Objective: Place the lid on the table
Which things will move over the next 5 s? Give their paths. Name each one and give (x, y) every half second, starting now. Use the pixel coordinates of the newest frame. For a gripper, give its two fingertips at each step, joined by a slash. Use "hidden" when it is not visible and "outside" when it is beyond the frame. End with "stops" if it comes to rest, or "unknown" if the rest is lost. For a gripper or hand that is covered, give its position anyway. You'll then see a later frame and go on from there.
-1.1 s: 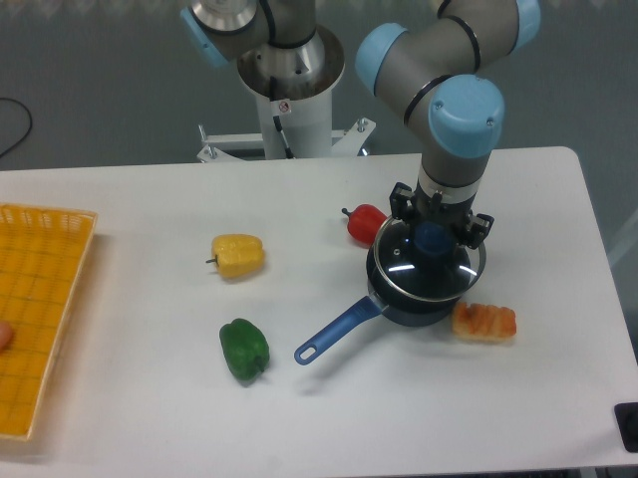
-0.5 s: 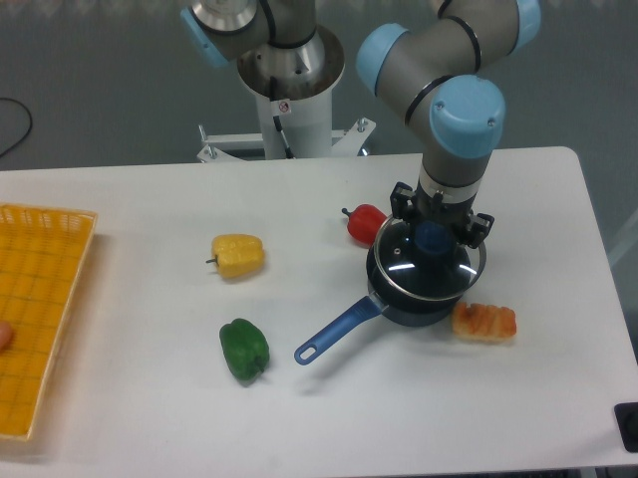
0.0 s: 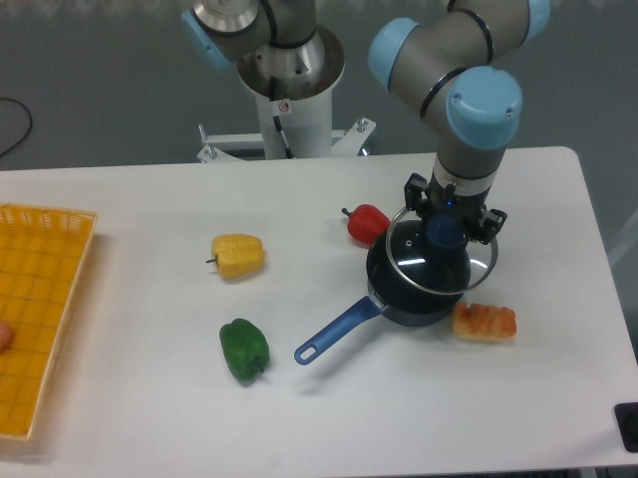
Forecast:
glass lid with blue knob: (442, 249) (457, 237) (480, 221) (497, 214) (516, 224) (533, 234) (529, 243) (528, 249) (526, 253) (526, 255) (529, 258)
gripper: (461, 243)/(426, 227) (474, 236)/(441, 215) (498, 222)/(470, 198) (513, 218)/(487, 192) (540, 219)/(515, 194) (551, 238)/(527, 215) (544, 247)/(522, 223) (545, 253)/(523, 230) (542, 256)/(521, 233) (540, 258)/(519, 234) (545, 261)/(524, 236)

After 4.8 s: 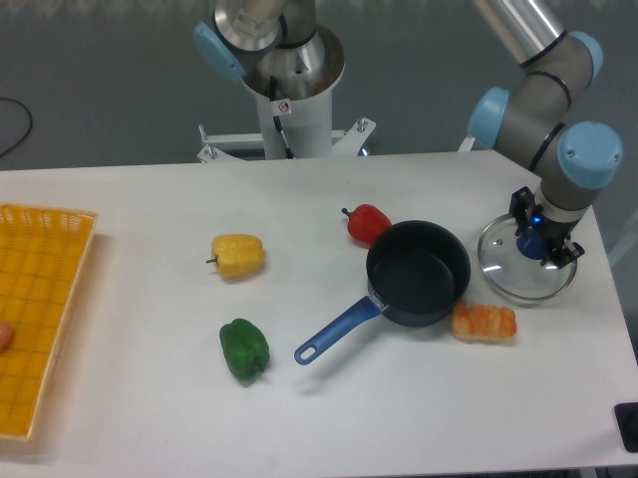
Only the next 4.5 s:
gripper: (541, 260)/(520, 236) (544, 262)/(524, 239) (547, 264)/(526, 240) (544, 266)/(524, 243) (541, 266)/(521, 243) (543, 268)/(520, 241) (544, 270)/(517, 238) (553, 273)/(520, 235) (571, 264)/(534, 225) (555, 245)/(519, 206)

